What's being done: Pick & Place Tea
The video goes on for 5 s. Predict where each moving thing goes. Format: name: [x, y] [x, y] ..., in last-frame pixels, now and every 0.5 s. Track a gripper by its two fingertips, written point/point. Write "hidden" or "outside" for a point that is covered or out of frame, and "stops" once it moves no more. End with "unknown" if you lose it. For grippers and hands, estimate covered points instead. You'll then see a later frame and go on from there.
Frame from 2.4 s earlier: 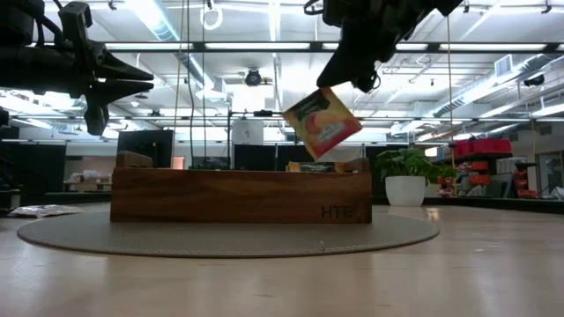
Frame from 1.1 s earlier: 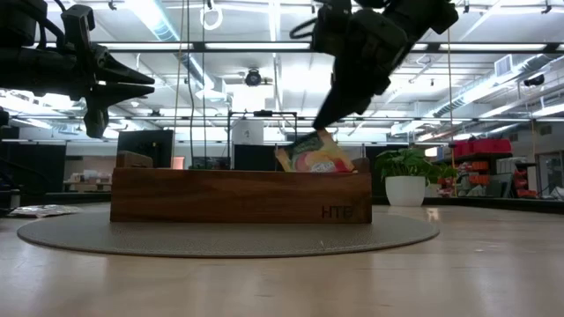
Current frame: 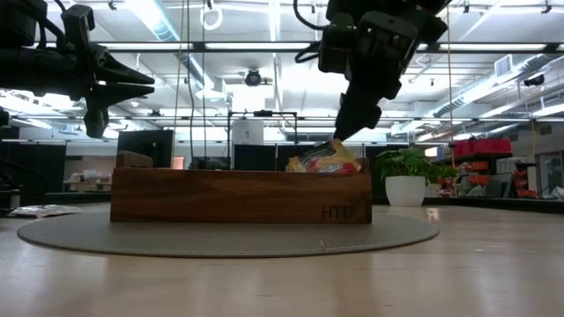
robot's right gripper: [337, 126]/[335, 140] [326, 99]/[330, 123] [322, 132]/[327, 150] [327, 143]/[327, 144] [321, 130]/[321, 131] [325, 132]/[325, 132] [343, 138]/[343, 138] [349, 136]/[347, 143] [305, 92]/[311, 112] [312, 125]/[317, 132] [329, 178]/[330, 177]

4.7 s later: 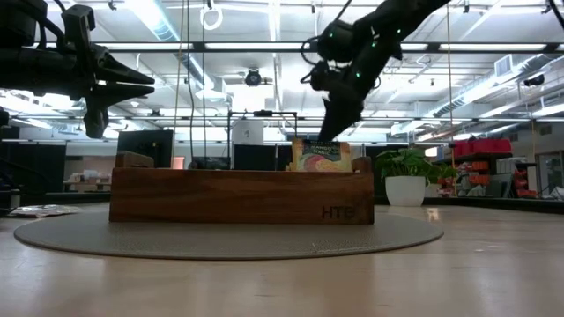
dark tea packet: hidden hidden hidden hidden hidden [291, 132] [274, 105] [261, 78] [262, 74] [268, 70] [274, 65]
robot's left gripper: [154, 91]/[154, 84] [154, 91]/[154, 84] [154, 91]/[154, 84] [154, 91]/[154, 84] [155, 91]/[155, 83] [154, 95]/[155, 85] [162, 99]/[165, 74] [196, 87]/[202, 63] [244, 79]/[253, 54] [253, 77]/[261, 57] [256, 67]/[256, 66]
robot's right gripper: [321, 142]/[324, 144] [332, 190]/[332, 187] [330, 201]/[330, 196] [328, 201]/[328, 201] [322, 174]/[322, 174] [311, 131]/[311, 131] [296, 110]/[296, 110] [286, 87]/[286, 87] [286, 80]/[286, 80] [295, 81]/[295, 81] [300, 60]/[299, 61]

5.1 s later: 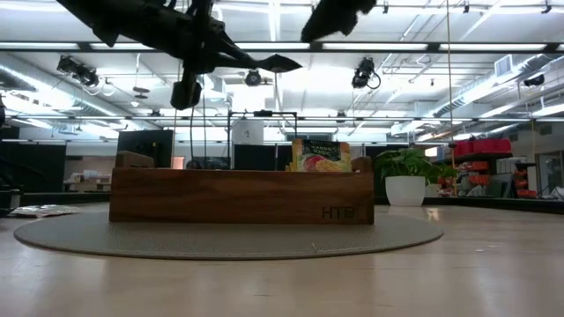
dark tea packet: [275, 63] [274, 41] [272, 41] [270, 40] [269, 42] [266, 43] [253, 44] [248, 83] [244, 123] [244, 154] [245, 169]
robot's left gripper: [255, 66]/[255, 65] [250, 49]/[250, 49] [249, 49]/[249, 49] [246, 48]/[246, 48] [246, 49]/[246, 48] [247, 38]/[248, 26] outside outside stops
robot's right gripper: [304, 38]/[304, 42] [290, 3]/[293, 33] [271, 19]/[276, 50] [262, 21]/[265, 46] [263, 27]/[263, 29] [280, 34]/[280, 34] [257, 21]/[257, 21] [266, 66]/[266, 66] [253, 111]/[253, 111] [260, 137]/[260, 137] [263, 151]/[264, 152]

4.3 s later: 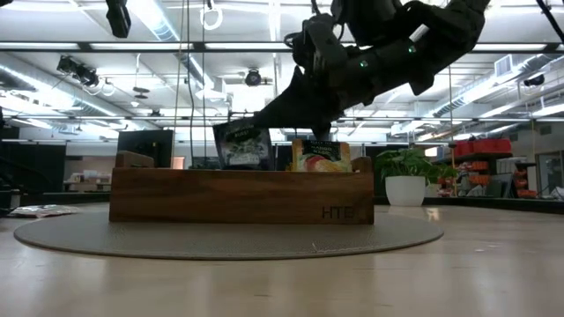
dark tea packet: [244, 149] [245, 163] [246, 177] [247, 191] [247, 191] [247, 191] [247, 191] [247, 191] [247, 191] [245, 191] [239, 191]
robot's right gripper: [254, 123]/[254, 123] [260, 145]/[260, 145] [260, 139]/[262, 144] [252, 82]/[259, 99] [275, 125]/[282, 139] [268, 165]/[281, 180] [258, 166]/[278, 185] [264, 174]/[284, 190] [260, 189]/[281, 204] [253, 189]/[272, 204] [259, 200]/[267, 205]

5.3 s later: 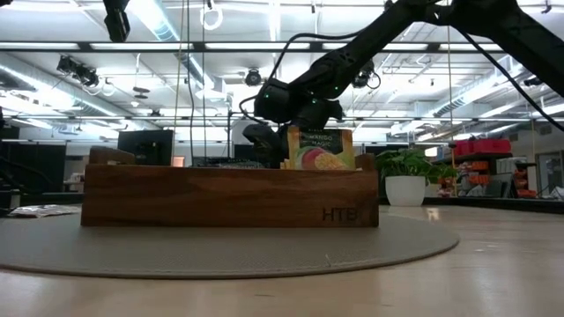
dark tea packet: hidden hidden hidden hidden hidden hidden [247, 166] [245, 93] [239, 59] [240, 57] [238, 49]
robot's left gripper: outside outside outside outside outside outside outside [178, 14]/[179, 4] [201, 65]/[209, 37] [227, 61]/[233, 33] [227, 55]/[231, 40]
robot's right gripper: [262, 203]/[262, 204] [244, 176]/[249, 180] [229, 163]/[240, 177] [236, 186]/[248, 193] [241, 205]/[252, 205] [246, 211]/[249, 210] [254, 182]/[254, 182] [254, 91]/[254, 91] [252, 63]/[252, 63] [255, 65]/[255, 65] [249, 45]/[249, 45]

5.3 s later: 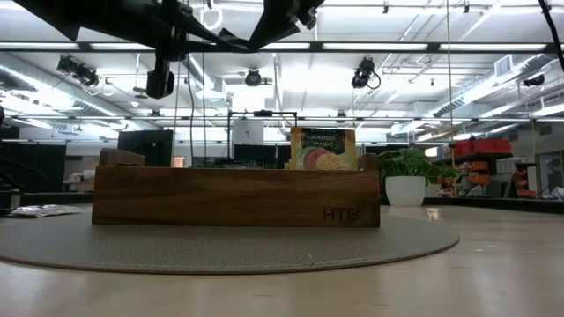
dark tea packet: [234, 41] [235, 41] [236, 40] [236, 39] [235, 37] [235, 36] [246, 32] [259, 34] [245, 57] [233, 95] [240, 132]
robot's left gripper: [229, 49]/[230, 48] [228, 40]/[228, 40] [221, 52]/[221, 51] [223, 46]/[223, 46] [223, 46]/[223, 46] [223, 46]/[223, 45] [224, 54]/[225, 42] [203, 66]/[207, 39] [184, 34]/[185, 9] [180, 28]/[180, 3] [180, 28]/[180, 3]
robot's right gripper: [250, 46]/[250, 46] [257, 25]/[258, 25] outside/[268, 5] outside/[262, 31] [243, 5]/[248, 36] [242, 22]/[242, 26] [252, 18]/[252, 19] [269, 20]/[269, 20] [245, 36]/[245, 36] [231, 64]/[231, 64] [247, 112]/[247, 112]

